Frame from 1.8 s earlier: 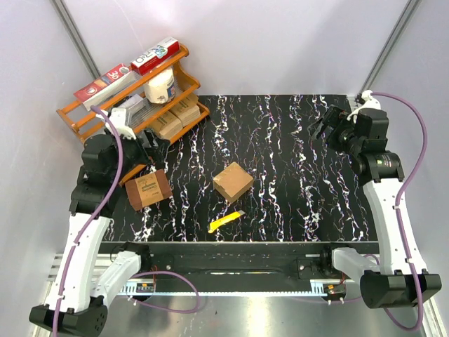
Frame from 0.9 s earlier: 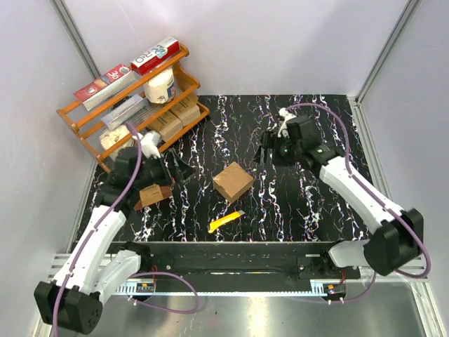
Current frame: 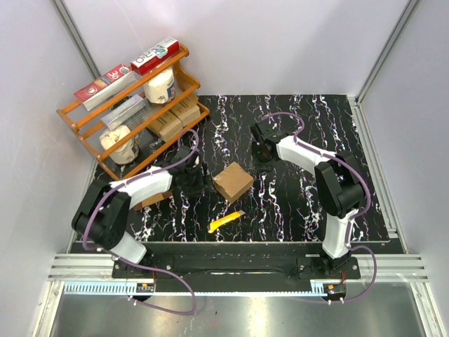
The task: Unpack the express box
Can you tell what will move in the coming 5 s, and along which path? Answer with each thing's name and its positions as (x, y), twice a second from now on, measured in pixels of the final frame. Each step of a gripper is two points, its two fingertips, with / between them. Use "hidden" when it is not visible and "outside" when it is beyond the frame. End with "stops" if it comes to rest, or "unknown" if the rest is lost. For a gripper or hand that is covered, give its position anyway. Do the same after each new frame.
small brown cardboard box: (233, 182) (236, 176) (236, 174) (236, 173) (236, 178) (235, 184) stops
robot's left gripper: (201, 194)/(215, 190) (206, 173)/(220, 170) (196, 161)/(209, 157) (202, 187)/(212, 185) (212, 183)/(221, 181) (211, 174)/(221, 172) (197, 173)/(210, 170) (175, 160)/(195, 156) (146, 175)/(168, 166) (148, 179)/(170, 169) (150, 179)/(172, 168)
robot's right gripper: (252, 171)/(260, 172) (254, 181)/(262, 182) (257, 178)/(267, 179) (252, 146)/(263, 147) (248, 162)/(258, 162) (251, 178)/(262, 178) (260, 170)/(275, 171) (224, 200)/(239, 186) (218, 227)/(226, 210) (220, 233)/(223, 218) (221, 226)/(223, 216)

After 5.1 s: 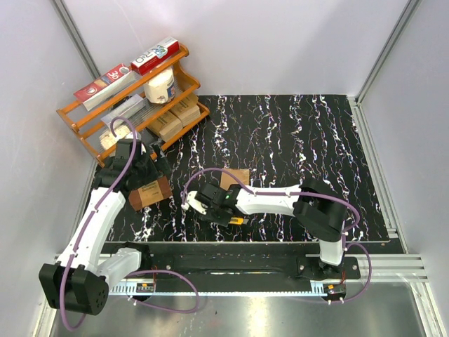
yellow utility knife: (229, 220) (227, 217) (222, 190) (239, 147) (248, 139) (250, 136) (251, 136) (252, 132) (252, 146) (252, 158) (251, 165)
robot's left gripper: (150, 179)/(172, 168) (151, 177)/(173, 167) (154, 175)/(175, 164) (193, 160)/(211, 158) (212, 155)/(230, 157) (228, 149)/(246, 155) (245, 153)/(249, 154) (246, 148)/(247, 149) (242, 165)/(242, 166) (242, 176)/(242, 177) (244, 181)/(244, 182)
robot's right gripper: (221, 222)/(222, 216) (218, 216)/(220, 211) (207, 183)/(211, 179) (238, 138)/(244, 139) (249, 131)/(254, 133) (251, 131)/(255, 133) (251, 132)/(256, 135) (250, 132)/(271, 140) (251, 151)/(270, 139) (241, 173)/(251, 157) (242, 178)/(248, 166)

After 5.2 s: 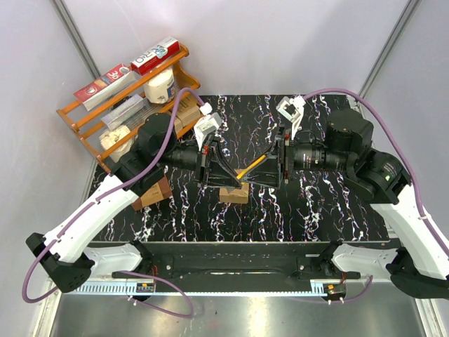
yellow utility knife: (251, 166) (251, 171) (251, 170) (250, 168) (248, 167) (248, 166) (248, 169) (248, 171) (253, 169) (263, 168) (267, 172)
robot's left gripper: (243, 183)/(243, 184) (242, 185)/(242, 185) (243, 173)/(244, 188) (243, 183)/(243, 183) (242, 184)/(242, 185) (241, 183)/(241, 184) (242, 183)/(242, 184) (241, 185)/(241, 186) (240, 173)/(241, 191) (213, 169)/(233, 176) (208, 176)/(229, 175)
robot's right gripper: (242, 178)/(247, 169) (243, 174)/(245, 171) (244, 171)/(245, 170) (240, 175)/(245, 168) (243, 176)/(245, 173) (241, 178)/(246, 172) (237, 173)/(241, 169) (239, 176)/(241, 172) (242, 171)/(243, 170) (267, 167)/(268, 167) (262, 165)/(264, 165)

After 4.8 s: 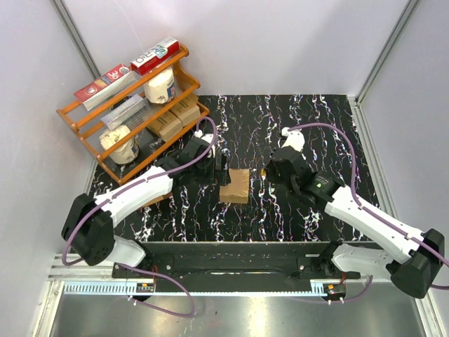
robot's left gripper: (208, 178)/(229, 180) (209, 182)/(228, 177) (214, 186)/(232, 180) (214, 186)/(232, 180) (213, 187)/(231, 181) (213, 187)/(230, 182) (214, 189)/(229, 183) (215, 190)/(229, 185) (217, 190)/(228, 184) stops
robot's right gripper: (267, 168)/(269, 168) (257, 167)/(259, 167) (250, 167)/(252, 167) (251, 167)/(253, 167) (252, 168)/(254, 168) (251, 169)/(253, 169) (250, 169)/(251, 169) (247, 168)/(249, 168) (245, 172)/(247, 172) stops

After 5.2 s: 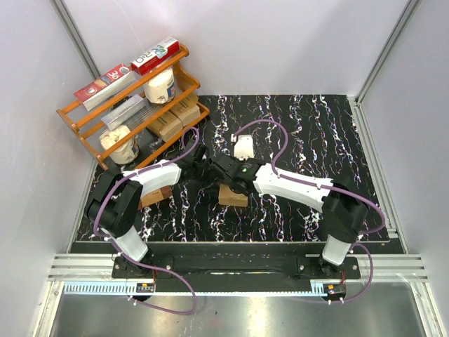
small brown cardboard box: (234, 189) (234, 189) (229, 190) (224, 191) (222, 191) (220, 190) (218, 190) (218, 190) (223, 188) (229, 186) (230, 186)
robot's left gripper: (221, 189)/(227, 184) (220, 189)/(228, 183) (216, 189)/(230, 180) (203, 189)/(223, 185) (199, 206)/(219, 206) (203, 205)/(219, 204) (206, 205)/(219, 202) (207, 205)/(219, 202) (208, 205)/(220, 201) (208, 202)/(221, 198) (208, 200)/(222, 196)
robot's right gripper: (246, 174)/(248, 174) (246, 177)/(248, 177) (243, 177)/(245, 177) (234, 174)/(236, 174) (231, 174)/(233, 174) (230, 174)/(232, 174) (231, 176)/(233, 176) (232, 182)/(234, 182) (234, 187)/(236, 186) (235, 184)/(238, 184) (240, 180)/(242, 180)

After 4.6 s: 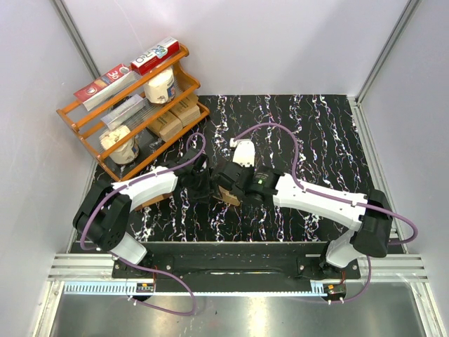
yellow utility knife: hidden hidden hidden (250, 164) (250, 172) (256, 169) (252, 168) hidden hidden (249, 190) (244, 193)
robot's left gripper: (208, 201)/(221, 198) (208, 197)/(222, 194) (201, 190)/(217, 186) (204, 201)/(212, 199) (206, 198)/(214, 195) (193, 183)/(204, 180) (206, 170)/(224, 169) (206, 171)/(225, 172) (204, 171)/(223, 172) (202, 162)/(219, 161) (199, 169)/(214, 166)
robot's right gripper: (237, 182)/(239, 182) (250, 176)/(252, 176) (267, 155)/(269, 155) (252, 161)/(253, 161) (248, 172)/(250, 172) (257, 173)/(259, 174) (256, 162)/(258, 162) (243, 173)/(245, 173) (246, 172)/(247, 171) (255, 181)/(257, 181) (241, 194)/(242, 194)

